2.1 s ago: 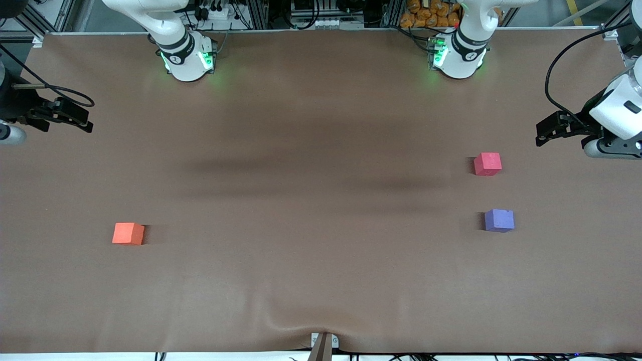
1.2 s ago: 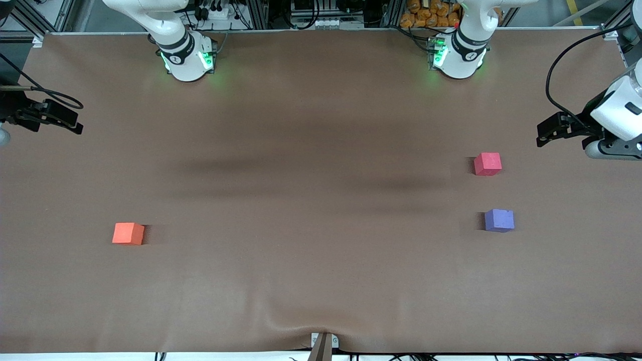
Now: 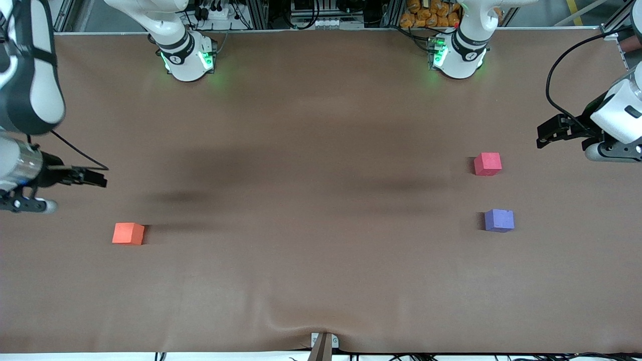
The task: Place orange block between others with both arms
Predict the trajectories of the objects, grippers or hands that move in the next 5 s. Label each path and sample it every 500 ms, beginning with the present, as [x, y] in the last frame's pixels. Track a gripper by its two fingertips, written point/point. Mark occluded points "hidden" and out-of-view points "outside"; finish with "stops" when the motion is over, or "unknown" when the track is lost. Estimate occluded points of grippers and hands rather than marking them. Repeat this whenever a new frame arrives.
orange block: [128, 234] [128, 234] [128, 234] [128, 234] [128, 234] [128, 236] [137, 239] [162, 246] [219, 236] [281, 211] [302, 198]
robot's right gripper: [71, 181]/[103, 183] [89, 200]/[119, 201] [91, 219]/[120, 218] [103, 230]/[132, 229] [110, 234]/[137, 233] [115, 233]/[138, 232] [118, 236]/[135, 236] [135, 246]/[152, 244] [217, 236]/[234, 233] [276, 207]/[293, 204] [291, 195]/[307, 194]

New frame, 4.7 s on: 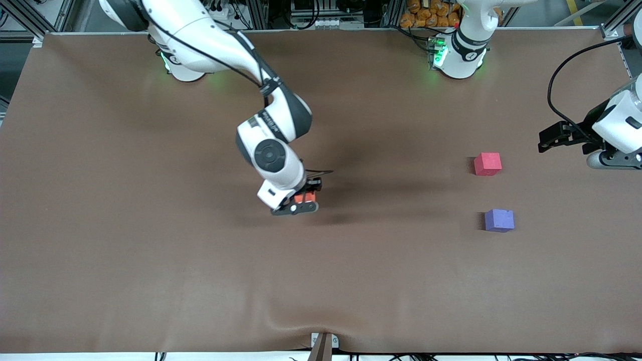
robot's left gripper: [541, 149]/[582, 150] [531, 151]/[571, 153] [529, 152]/[569, 154] [529, 152]/[569, 154] [496, 164]/[536, 166] [451, 175]/[489, 178] [413, 187]/[450, 189] [358, 190]/[392, 190] [328, 190]/[360, 191] [318, 191]/[349, 193] [314, 199]/[344, 201]
robot's right gripper: [295, 193]/[311, 191] [283, 201]/[299, 200] [282, 200]/[304, 201] [247, 211]/[276, 214] [159, 230]/[188, 233] [85, 214]/[118, 216] [20, 151]/[60, 153] [15, 130]/[56, 131] [8, 130]/[50, 131] [4, 129]/[47, 129] [10, 129]/[54, 129]

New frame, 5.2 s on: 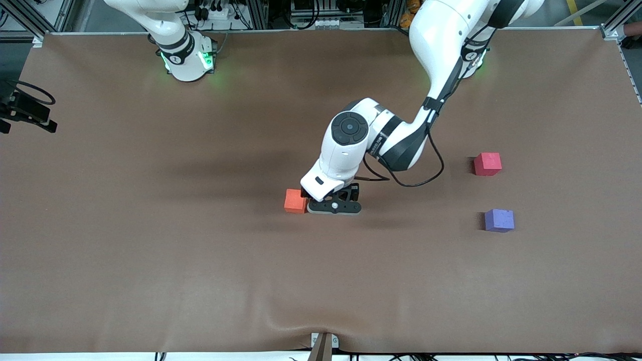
orange block: [295, 201] [295, 201] [295, 201] [295, 201] [295, 201] [295, 201] [300, 205] [336, 218] [376, 223] [417, 226] [462, 221]
robot's left gripper: [311, 200]/[341, 202] [295, 201]/[323, 201] [284, 199]/[311, 199] [281, 198]/[308, 199] [281, 199]/[308, 200] [284, 199]/[305, 201] [291, 202]/[306, 203] [323, 219]/[340, 217] [367, 228]/[384, 225] [409, 229]/[426, 225] [449, 225]/[466, 221]

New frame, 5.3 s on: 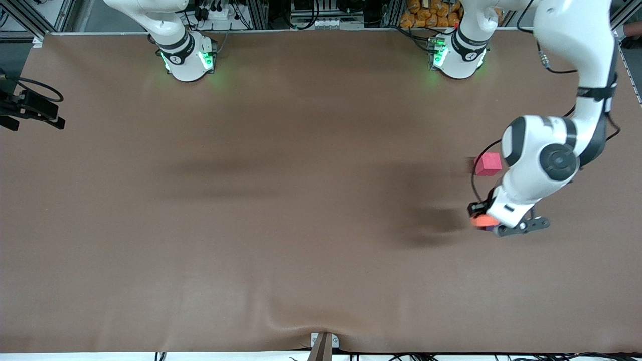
orange block: [487, 216] [496, 196] [504, 189] [507, 189] [500, 191] [495, 192] stops
robot's left gripper: [474, 215]/[491, 212] [491, 194]/[507, 193] [495, 190]/[510, 189] [501, 189]/[516, 188] [491, 191]/[507, 191] [487, 193]/[502, 192] [482, 193]/[508, 193] [495, 200]/[524, 200] [522, 201]/[556, 201] [542, 187]/[579, 188] [564, 137]/[607, 136]

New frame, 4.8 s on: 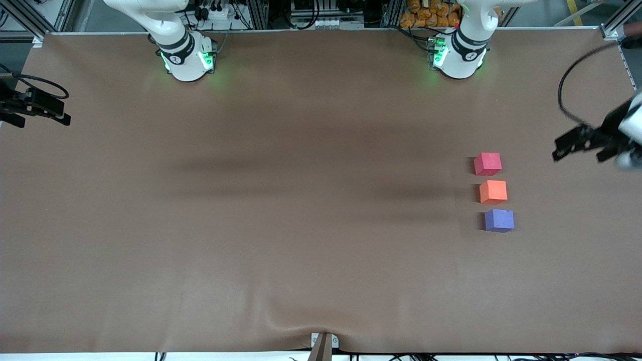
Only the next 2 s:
robot's left gripper: [556, 156]/[597, 157] [562, 127]/[607, 126] [561, 133]/[605, 132] stops

